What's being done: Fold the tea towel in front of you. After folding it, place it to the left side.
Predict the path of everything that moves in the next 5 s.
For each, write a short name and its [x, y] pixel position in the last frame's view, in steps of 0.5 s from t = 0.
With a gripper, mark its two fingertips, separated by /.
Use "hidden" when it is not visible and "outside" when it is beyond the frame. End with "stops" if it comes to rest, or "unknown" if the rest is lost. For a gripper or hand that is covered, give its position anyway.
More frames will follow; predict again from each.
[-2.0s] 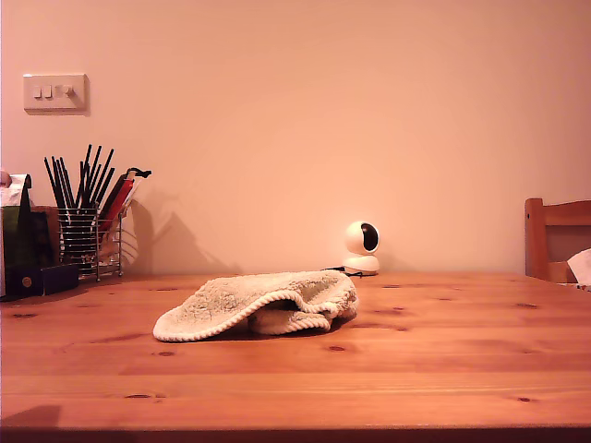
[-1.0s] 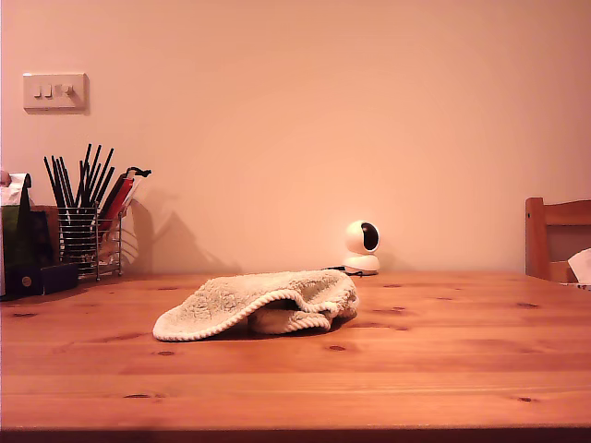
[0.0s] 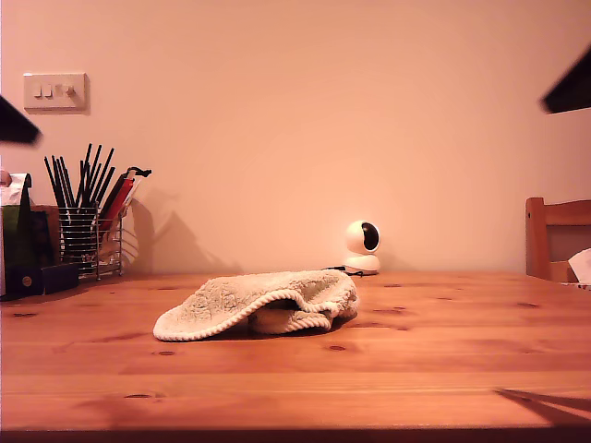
cream tea towel: [263, 305] [263, 305] [263, 305] [264, 305] [267, 303] [268, 302] [272, 298] [287, 290] [307, 284] [307, 276] [306, 261]
robot's left gripper: [38, 136]/[38, 136] [125, 203]/[131, 208] [191, 223]/[201, 238] [245, 275]/[259, 298] [256, 286]/[272, 310] [245, 296]/[253, 309] [250, 265]/[251, 266] [277, 243]/[277, 244] [301, 209]/[302, 209] [310, 188]/[310, 188] [314, 141]/[315, 141]
robot's right gripper: [548, 104]/[548, 105] [437, 129]/[443, 125] [370, 187]/[379, 171] [365, 186]/[375, 170] [366, 182]/[377, 166] [362, 170]/[373, 154] [362, 170]/[373, 154] [312, 213]/[324, 198] [306, 232]/[321, 217] [307, 223]/[324, 210] [326, 234]/[342, 221]

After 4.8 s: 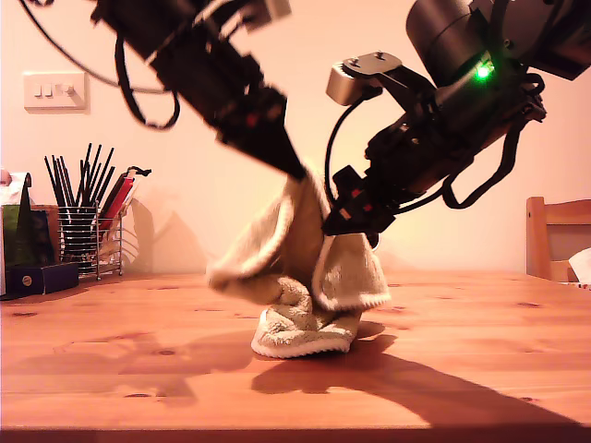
cream tea towel: [307, 269] [305, 249] [306, 247] [309, 249] [306, 242] [316, 235] [317, 236] [324, 224] [308, 215] [269, 212] [260, 203]
robot's left gripper: [309, 171]/[310, 172] [320, 134]/[321, 134] [320, 133]/[321, 133] [302, 140]/[303, 140] [280, 158]/[281, 158] [277, 196]/[289, 195] [262, 229]/[275, 231] [241, 246]/[241, 246] [271, 83]/[271, 83] [247, 83]/[247, 82] [250, 76]/[250, 76]
robot's right gripper: [324, 234]/[340, 220] [318, 232]/[337, 222] [314, 249]/[334, 241] [323, 220]/[336, 216] [323, 186]/[325, 185] [325, 159]/[327, 159] [328, 163]/[330, 163] [357, 160]/[359, 159] [347, 152]/[360, 149] [339, 165]/[358, 164] [278, 137]/[300, 142]

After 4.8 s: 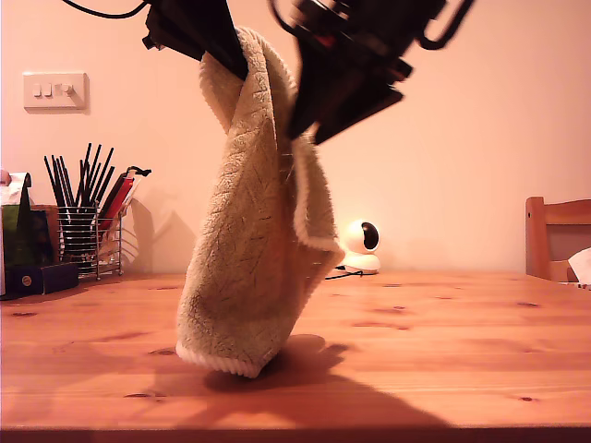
cream tea towel: [258, 210] [264, 193] [270, 175] [283, 195] [297, 214] [307, 228] [311, 231] [300, 227] [291, 183] [291, 246] [272, 274]
robot's left gripper: [250, 76]/[251, 76] [255, 69]/[255, 68] [263, 20]/[263, 19] [242, 25]/[242, 24] [224, 72]/[225, 71] [227, 139]/[227, 138] [233, 207]/[233, 207] [211, 146]/[212, 146] [209, 101]/[209, 101] [200, 201]/[200, 201] [151, 242]/[151, 242]
robot's right gripper: [288, 139]/[310, 143] [276, 135]/[298, 139] [293, 139]/[307, 140] [331, 159]/[332, 159] [378, 152]/[379, 151] [397, 142]/[398, 141] [387, 138]/[388, 138] [390, 147]/[391, 147] [379, 94]/[380, 93] [374, 200]/[375, 200] [382, 239]/[383, 239]

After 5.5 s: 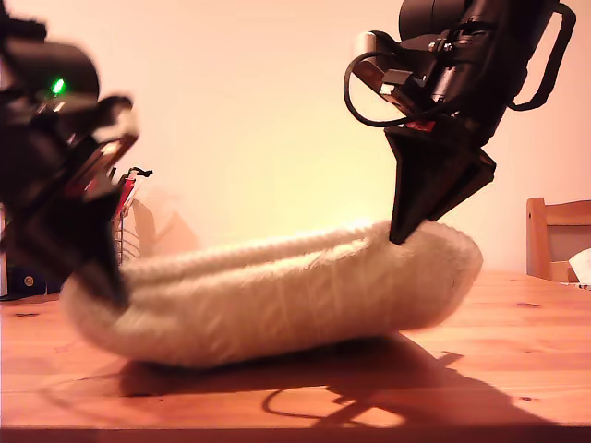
cream tea towel: [275, 303] [277, 321] [262, 347] [248, 373] [245, 378] [244, 379] [242, 380] [244, 381] [248, 382] stops
robot's left gripper: [113, 311]/[114, 310] [104, 325]/[105, 324] [59, 353]/[79, 341] [128, 308]/[138, 301] [165, 333]/[165, 333] [162, 388]/[163, 388] [157, 392]/[157, 391] [153, 395]/[153, 395] [178, 374]/[178, 373] [199, 322]/[199, 321] [187, 296]/[187, 295]
robot's right gripper: [411, 246]/[412, 247] [429, 286]/[431, 287] [400, 264]/[413, 269] [365, 239]/[366, 240] [348, 313]/[349, 313] [335, 308]/[336, 308] [340, 337]/[341, 337] [376, 328]/[377, 328] [396, 323]/[396, 323] [360, 271]/[361, 271] [296, 294]/[297, 294]

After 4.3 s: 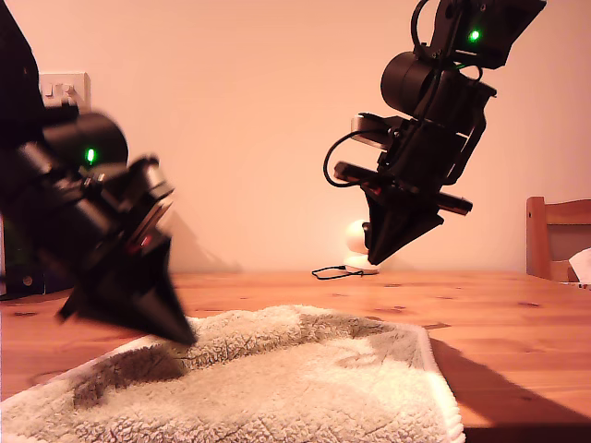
cream tea towel: [249, 381] [249, 381] [249, 381] [249, 382] [249, 382] [246, 384] [244, 379] [242, 370] [240, 362] [216, 363] [212, 363]
robot's left gripper: [193, 354]/[194, 354] [186, 303]/[186, 302] [198, 287]/[198, 287] [220, 304]/[220, 304] [212, 343]/[213, 343] [178, 338]/[178, 338] [192, 333]/[193, 332] [180, 253]/[181, 253] [183, 267]/[184, 267] [169, 319]/[169, 319] [153, 265]/[153, 265]
robot's right gripper: [370, 266]/[371, 266] [315, 274]/[315, 274] [302, 323]/[303, 324] [289, 347]/[289, 347] [291, 360]/[292, 361] [299, 361]/[300, 361] [291, 354]/[292, 354] [281, 340]/[282, 340] [273, 335]/[273, 335] [254, 333]/[255, 333] [267, 213]/[268, 213]

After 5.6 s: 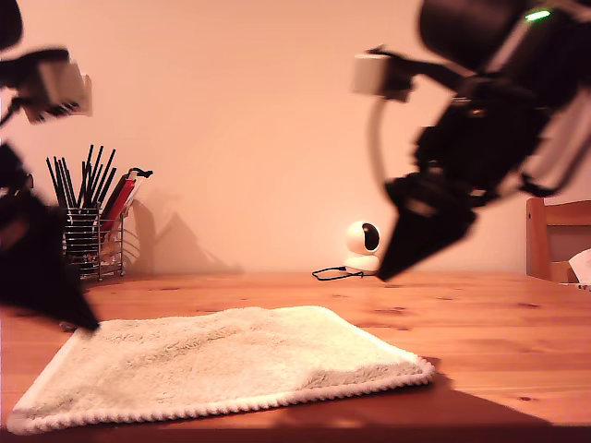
cream tea towel: [212, 363] [212, 363] [212, 363] [214, 362] [235, 359] [242, 334] [225, 322] [192, 306] [185, 315] [185, 331] [196, 330]
robot's left gripper: [99, 329]/[100, 329] [77, 363]/[82, 376] [75, 388]/[78, 427] [84, 416]/outside [120, 382]/[121, 384] [172, 287]/[173, 287] [154, 276]/[154, 277] [121, 201]/[121, 201] [78, 220]/[78, 221] [64, 266]/[64, 267] [24, 291]/[24, 292]
robot's right gripper: [377, 280]/[377, 280] [394, 306]/[391, 291] [387, 298]/[385, 281] [385, 297]/[383, 281] [397, 322]/[387, 301] [273, 271]/[275, 249] [256, 345]/[261, 318] [281, 406]/[285, 373] [332, 412]/[333, 382] [366, 414]/[363, 394] [390, 372]/[390, 371]

